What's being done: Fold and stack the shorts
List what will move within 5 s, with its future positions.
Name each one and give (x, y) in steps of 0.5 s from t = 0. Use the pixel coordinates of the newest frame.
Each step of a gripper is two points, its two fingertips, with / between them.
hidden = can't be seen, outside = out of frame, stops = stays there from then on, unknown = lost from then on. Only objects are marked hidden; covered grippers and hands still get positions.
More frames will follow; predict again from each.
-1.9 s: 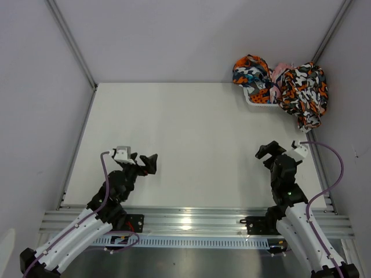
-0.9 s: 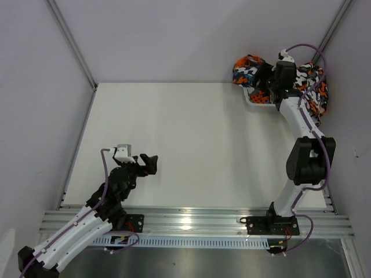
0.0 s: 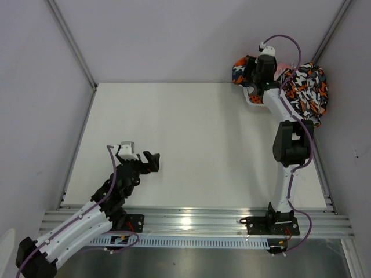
blue and orange patterned shorts: (254, 78) (254, 78) (266, 69) (243, 130) (210, 154) (204, 153) (204, 138) (211, 124) (210, 127) stops
robot's left gripper: (140, 155)/(158, 154) (140, 155)/(159, 155) (140, 154)/(159, 154) (142, 154)/(160, 154) (140, 148)/(155, 148) (160, 150)/(174, 154) (169, 153)/(182, 158) (173, 163)/(186, 171) (173, 162)/(189, 168) (174, 169)/(190, 172) (174, 168)/(190, 171)
robot's right gripper: (246, 72)/(254, 73) (248, 65)/(248, 65) (261, 17)/(261, 17) (272, 39)/(272, 39) (197, 91)/(197, 91) (191, 90)/(191, 90) (199, 69)/(199, 69) (233, 65)/(233, 65) (232, 82)/(246, 87) (217, 120)/(227, 119) (216, 128)/(226, 124)

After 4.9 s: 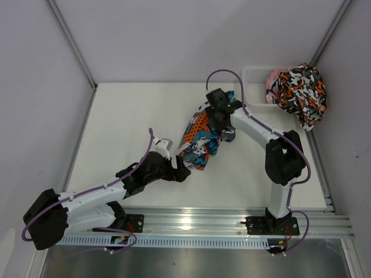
blue and orange patterned shorts: (209, 128) (209, 128) (209, 128) (209, 128) (209, 127) (210, 127) (211, 128) (213, 130) (210, 130) (205, 138) (199, 155)
robot's left gripper: (174, 168)/(190, 172) (173, 169)/(189, 172) (178, 177)/(194, 178) (190, 176)/(204, 171) (202, 171)/(211, 163) (197, 164)/(202, 159) (192, 156)/(192, 156) (170, 152)/(170, 152) (151, 133)/(151, 133) (123, 132)/(123, 132) (119, 133)/(119, 133)
robot's right gripper: (217, 127)/(227, 123) (220, 124)/(223, 122) (235, 105)/(235, 105) (237, 102)/(237, 102) (238, 100)/(238, 100) (240, 99)/(240, 99) (241, 99)/(241, 99) (268, 93)/(268, 93) (272, 74)/(272, 74) (301, 81)/(301, 81) (289, 104)/(289, 104)

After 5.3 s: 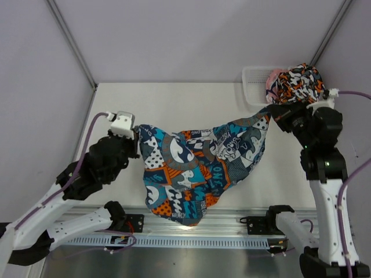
blue and orange patterned shorts: (196, 163) (197, 155) (198, 146) (197, 145) (199, 144) (199, 143) (199, 143) (200, 142) (198, 146) stops
robot's left gripper: (139, 134)/(139, 134) (142, 138)/(142, 138) (144, 160)/(144, 160) (148, 152)/(148, 152) (150, 144)/(150, 144) (149, 142)/(149, 142) (149, 140)/(149, 140) stops
robot's right gripper: (270, 105)/(270, 105) (253, 95)/(253, 95) (231, 77)/(234, 81) (209, 109)/(224, 110) (179, 189)/(190, 180) (177, 198)/(187, 190) (189, 192)/(189, 192) (210, 172)/(214, 171) (192, 184)/(200, 179) (174, 204)/(181, 198) (175, 205)/(184, 199)

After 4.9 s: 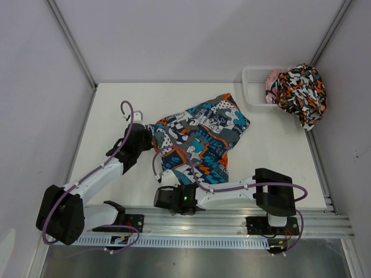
blue and orange patterned shorts: (198, 146) (198, 140) (198, 134) (191, 134) (171, 142) (151, 147) (119, 160) (144, 162) (163, 150) (173, 138) (178, 135)
robot's left gripper: (150, 139)/(150, 139) (150, 139)/(150, 139) (151, 123)/(151, 123) (139, 105)/(139, 105) (110, 100)/(110, 100) (91, 107)/(91, 107) (32, 108)/(32, 108) (119, 80)/(119, 80) (164, 94)/(164, 94) (182, 78)/(182, 78) (180, 74)/(194, 74)
robot's right gripper: (173, 205)/(183, 198) (180, 199)/(181, 199) (199, 182)/(199, 182) (222, 157)/(222, 157) (244, 136)/(244, 136) (248, 145)/(248, 145) (206, 155)/(206, 155) (212, 133)/(212, 133) (227, 137)/(227, 137) (232, 140)/(232, 140) (253, 130)/(264, 138)

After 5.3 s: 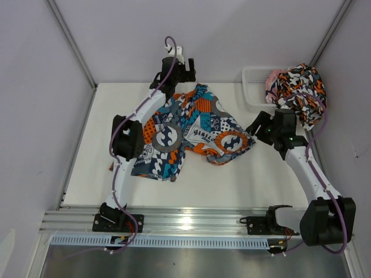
robot's left gripper: (178, 72)/(195, 72) (177, 87)/(194, 88) (182, 103)/(198, 103) (182, 109)/(197, 106) (183, 109)/(197, 106) (182, 109)/(197, 106) (180, 98)/(195, 95) (139, 100)/(155, 93) (145, 101)/(158, 95) (157, 100)/(160, 99) (153, 104)/(153, 104)
robot's right gripper: (246, 130)/(257, 135) (207, 155)/(217, 153) (201, 158)/(211, 156) (205, 152)/(205, 152) (197, 167)/(197, 167) (185, 194)/(192, 189) (193, 175)/(199, 173) (214, 156)/(221, 157) (230, 154)/(235, 155) (238, 158)/(242, 160) (238, 149)/(240, 150)

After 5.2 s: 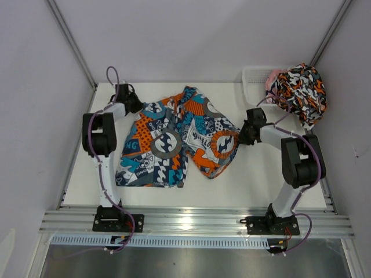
blue and orange patterned shorts: (175, 141) (172, 140) (172, 140) (174, 139) (181, 139) (184, 139) (183, 141) stops
robot's left gripper: (145, 107)/(145, 107) (137, 107)/(137, 107) (136, 109)/(136, 109) (136, 111)/(136, 111) (142, 120)/(142, 120) (136, 126)/(136, 126) (130, 133)/(130, 133) (130, 130)/(130, 130) (123, 135)/(134, 122) (125, 138)/(137, 126) (125, 136)/(134, 126)
robot's right gripper: (238, 141)/(240, 141) (218, 127)/(231, 130) (210, 145)/(214, 146) (217, 134)/(220, 134) (216, 112)/(222, 114) (203, 131)/(213, 130) (173, 183)/(182, 175) (170, 206)/(179, 194) (168, 214)/(176, 201) (171, 209)/(172, 207) (171, 208)/(171, 208)

